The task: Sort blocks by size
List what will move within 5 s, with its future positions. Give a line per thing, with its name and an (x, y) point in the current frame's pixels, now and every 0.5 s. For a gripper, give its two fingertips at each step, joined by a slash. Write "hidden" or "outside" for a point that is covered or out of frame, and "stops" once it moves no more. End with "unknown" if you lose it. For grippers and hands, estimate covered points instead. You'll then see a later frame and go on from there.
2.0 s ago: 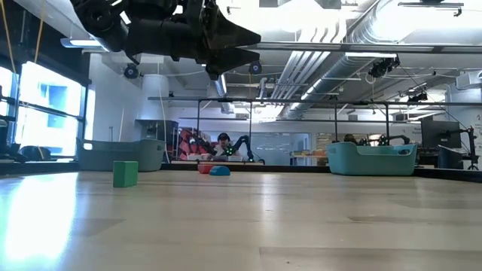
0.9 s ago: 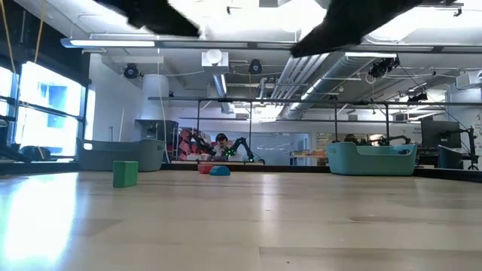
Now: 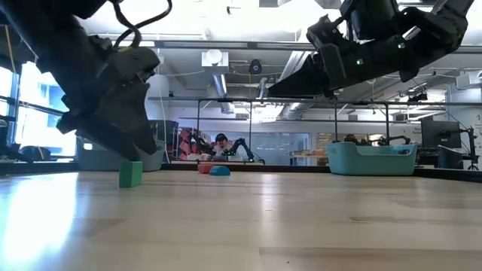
green rectangular block: (131, 174) (117, 173) (117, 173) (114, 173) (30, 75) hidden hidden hidden hidden hidden hidden
robot's left gripper: (134, 164)/(149, 157) (109, 133)/(125, 131) (106, 159)/(127, 160) (117, 177)/(127, 179) (74, 103)/(74, 100) outside outside outside (119, 39)/(130, 27) (162, 92)/(175, 94) (216, 134)/(226, 135)
robot's right gripper: (268, 92)/(270, 95) (268, 93)/(270, 95) (270, 98)/(270, 100) (270, 100)/(271, 101) (268, 92)/(268, 93) (266, 64)/(262, 68) (265, 66)/(262, 70) (265, 65)/(262, 70) (269, 91)/(267, 97) (269, 89)/(267, 99) (273, 101)/(272, 110)

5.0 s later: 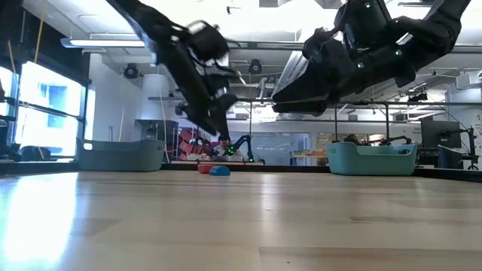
blue half-round block: (219, 171) (219, 171) (219, 171) (211, 152) (191, 122) hidden hidden hidden hidden hidden hidden
robot's left gripper: (216, 134)/(226, 135) (220, 160)/(230, 162) (212, 170)/(226, 172) (218, 181)/(223, 182) (157, 115)/(155, 112) outside outside (55, 72)/(62, 52) (176, 119)/(189, 124) (199, 156)/(212, 159) (197, 174)/(210, 175)
robot's right gripper: (273, 101)/(272, 110) (276, 109)/(276, 117) (277, 110)/(276, 117) (277, 110)/(276, 118) (277, 110)/(275, 116) (274, 104)/(272, 110) stops

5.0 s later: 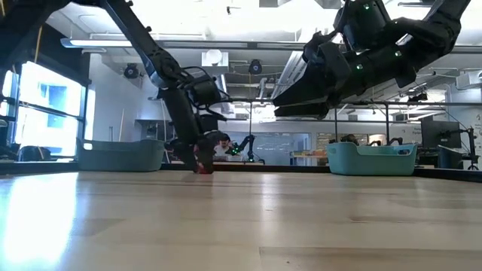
red half-round block: (205, 169) (206, 169) (212, 106) (29, 82) hidden hidden hidden hidden hidden hidden hidden
robot's left gripper: (197, 174)/(210, 175) (200, 177)/(208, 177) (210, 116)/(213, 111) outside outside outside (130, 22)/(123, 3) (170, 33)/(167, 29) (162, 41)/(161, 40) (146, 14)/(146, 14) (138, 19)/(138, 19)
robot's right gripper: (273, 104)/(274, 114) (274, 105)/(274, 115) (275, 108)/(276, 118) (275, 108)/(275, 115) (270, 93)/(267, 98) (272, 95)/(270, 102) (330, 59)/(325, 70) (368, 22)/(367, 22) (379, 38)/(378, 38) (379, 41)/(379, 41) (382, 30)/(382, 31)

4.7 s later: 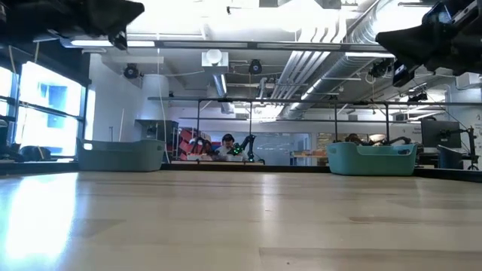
robot's left gripper: (144, 7)/(144, 7) (130, 19)/(130, 19) (117, 34)/(117, 34) (119, 61)/(119, 61) (114, 54)/(114, 54) (105, 49)/(105, 49) stops
robot's right gripper: (377, 38)/(377, 38) (383, 32)/(383, 32) (383, 41)/(382, 41) (384, 79)/(383, 79) (392, 59)/(392, 59) stops

